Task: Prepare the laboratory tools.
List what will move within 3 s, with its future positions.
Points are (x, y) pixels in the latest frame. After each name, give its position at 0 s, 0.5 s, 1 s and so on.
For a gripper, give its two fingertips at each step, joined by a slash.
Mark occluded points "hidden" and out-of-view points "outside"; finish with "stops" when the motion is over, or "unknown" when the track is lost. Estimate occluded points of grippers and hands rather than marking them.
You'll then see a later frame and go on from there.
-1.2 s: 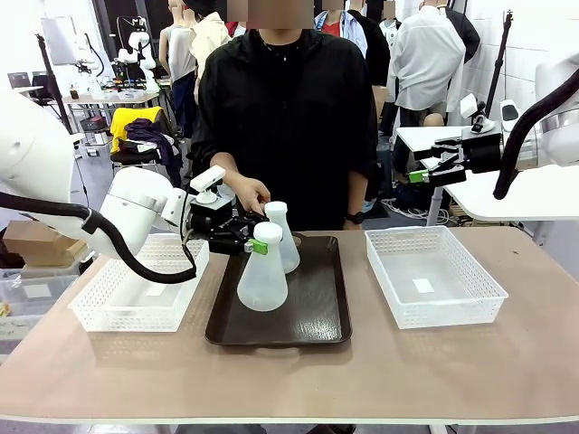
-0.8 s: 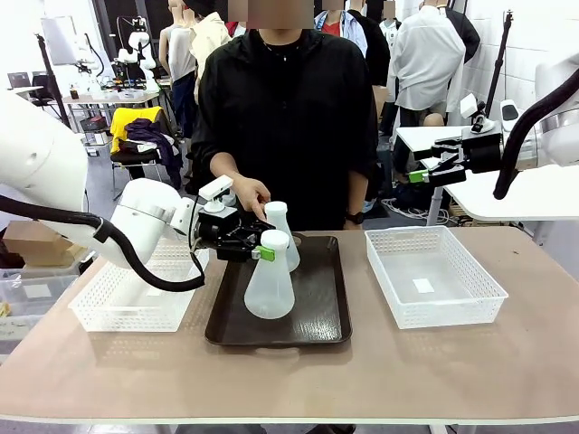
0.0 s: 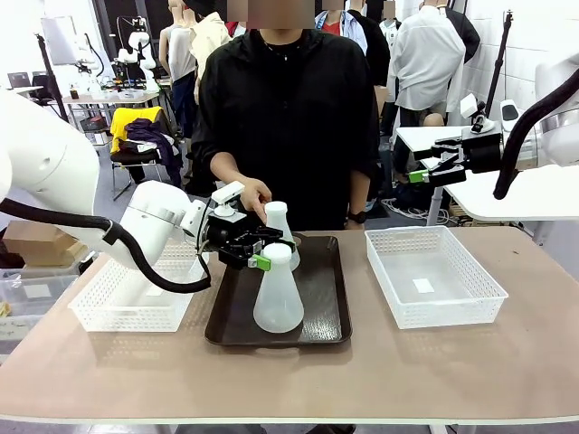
robot's left gripper: (274, 266)/(296, 248) (263, 273)/(289, 260) (259, 270)/(286, 256) stops

